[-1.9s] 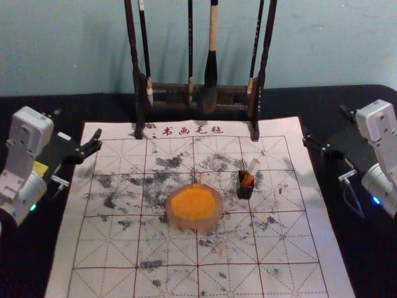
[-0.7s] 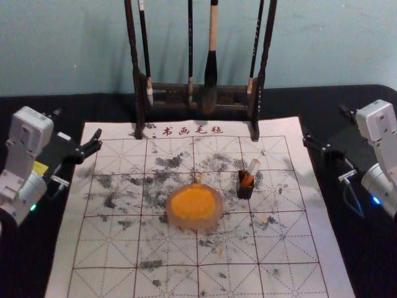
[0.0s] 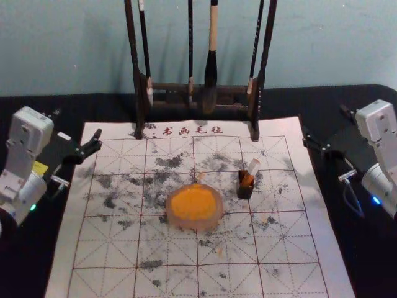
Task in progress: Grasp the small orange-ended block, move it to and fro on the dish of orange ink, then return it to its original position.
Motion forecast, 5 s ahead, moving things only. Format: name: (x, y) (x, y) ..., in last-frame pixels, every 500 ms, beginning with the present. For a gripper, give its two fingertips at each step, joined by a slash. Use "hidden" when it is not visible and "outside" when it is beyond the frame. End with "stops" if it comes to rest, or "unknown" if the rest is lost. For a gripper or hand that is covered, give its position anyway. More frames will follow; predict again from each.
robot's right gripper: (305, 127)/(341, 106) (305, 127)/(341, 106) (301, 131)/(337, 111) (278, 156)/(311, 137) (253, 163)/(284, 152) (241, 159)/(273, 153) (237, 162)/(268, 158) (237, 163)/(268, 159) (241, 162)/(263, 159) (249, 161)/(257, 160) (251, 161)/(256, 161)

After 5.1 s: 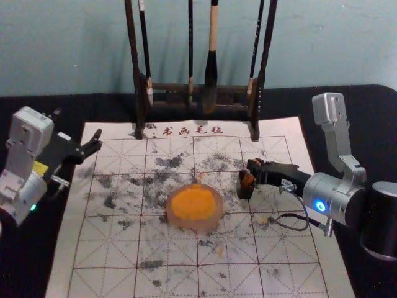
small orange-ended block: (251, 173) (251, 164) (240, 141) (211, 161) (201, 177) (195, 181) (194, 183) (196, 183) (202, 185) (204, 190) (200, 196)
robot's right gripper: (251, 161)/(256, 161) (252, 148)/(257, 147) (237, 130)/(242, 126) (207, 151)/(210, 146) (196, 167)/(198, 162) (189, 169)/(191, 164) (188, 171)/(191, 166) (190, 172)/(192, 167) (196, 172)/(198, 167) (198, 180)/(200, 175) (193, 187)/(195, 181)

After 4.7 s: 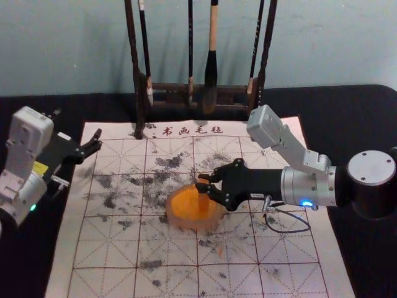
small orange-ended block: (203, 194) (197, 197) (191, 197) (184, 193) (188, 188) (192, 186) (197, 185) (198, 184) (197, 182) (198, 183) (201, 185)
robot's right gripper: (197, 183)/(199, 178) (191, 188)/(193, 183) (183, 188)/(185, 182) (178, 183)/(180, 178) (182, 177)/(184, 172) (187, 173)/(190, 168) (193, 173)/(195, 168) (195, 172)/(197, 167) (191, 170)/(193, 165) (192, 170)/(194, 165) (196, 174)/(198, 169)

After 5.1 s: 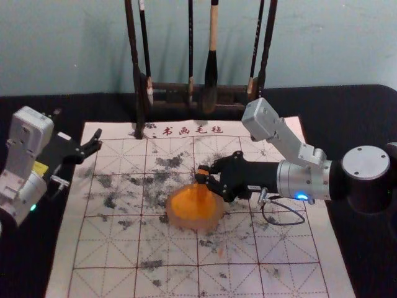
small orange-ended block: (202, 186) (205, 191) (201, 197) (192, 199) (189, 192) (188, 188) (194, 188) (199, 188) (201, 190) (196, 196) (190, 198)
robot's right gripper: (197, 174)/(199, 169) (199, 180)/(201, 174) (195, 186)/(197, 181) (186, 188)/(188, 182) (180, 182)/(182, 177) (182, 175)/(184, 170) (191, 172)/(193, 167) (196, 174)/(198, 169) (197, 180)/(198, 174) (191, 185)/(193, 180) (184, 187)/(186, 181)

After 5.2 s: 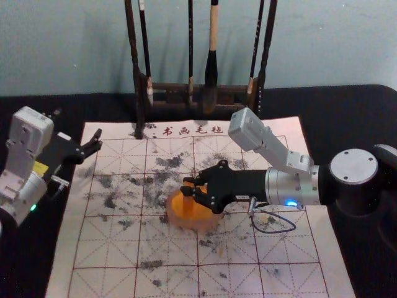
small orange-ended block: (188, 197) (185, 192) (189, 189) (194, 186) (197, 184) (208, 157) (233, 139) (251, 151) (254, 163) (252, 168) (251, 169)
robot's right gripper: (182, 187)/(184, 181) (179, 182)/(181, 176) (183, 178)/(185, 172) (188, 176)/(190, 170) (192, 174)/(194, 168) (201, 148)/(203, 143) (231, 125)/(235, 120) (251, 139)/(256, 135) (252, 151)/(256, 148) (251, 156)/(255, 152) (249, 156)/(254, 153)

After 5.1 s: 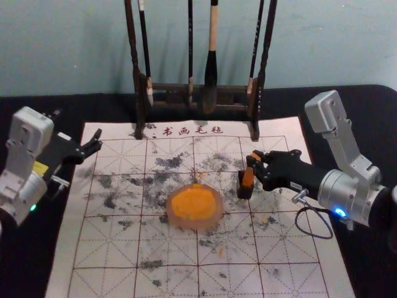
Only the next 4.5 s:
robot's right gripper: (249, 157)/(254, 153) (247, 162)/(251, 159) (245, 166)/(249, 162) (245, 166)/(249, 162) (237, 170)/(254, 157) (232, 173)/(261, 151) (261, 137)/(296, 119) (271, 152)/(307, 134) stops

